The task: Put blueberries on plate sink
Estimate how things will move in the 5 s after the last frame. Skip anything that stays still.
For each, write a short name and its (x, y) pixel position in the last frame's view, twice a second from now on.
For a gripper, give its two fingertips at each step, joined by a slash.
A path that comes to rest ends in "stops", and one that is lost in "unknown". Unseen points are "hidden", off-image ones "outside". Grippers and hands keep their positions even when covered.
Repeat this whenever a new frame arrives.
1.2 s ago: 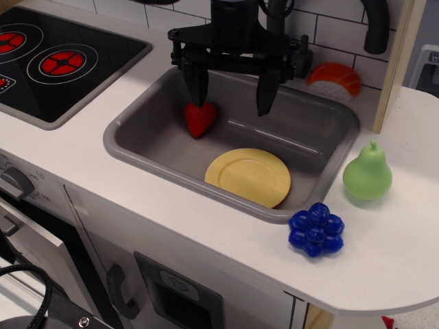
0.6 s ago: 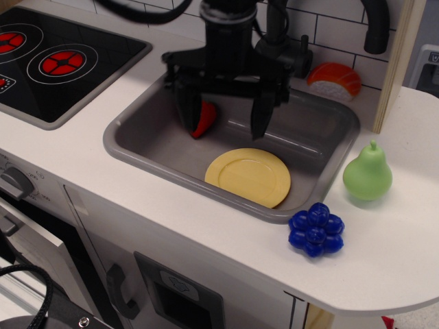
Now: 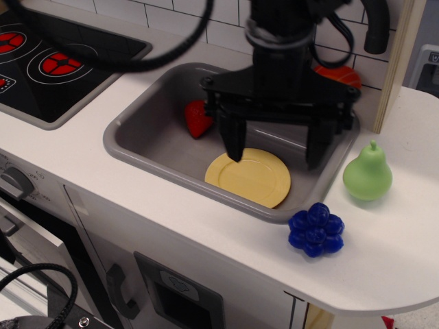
blue toy blueberry cluster: (316, 230) (316, 230) (316, 230) (314, 232) (305, 220) (284, 188) (262, 159) (254, 162) (250, 174) (248, 180) (248, 180)
black robot gripper: (237, 161)/(312, 169) (269, 204)/(343, 215) (279, 217)/(348, 226) (280, 228)/(345, 236) (273, 222)/(336, 228) (253, 191)/(314, 195) (235, 164)/(287, 166) (230, 166)/(277, 168) (225, 170)/(272, 172) (215, 155)/(267, 157) (213, 138)/(268, 139)

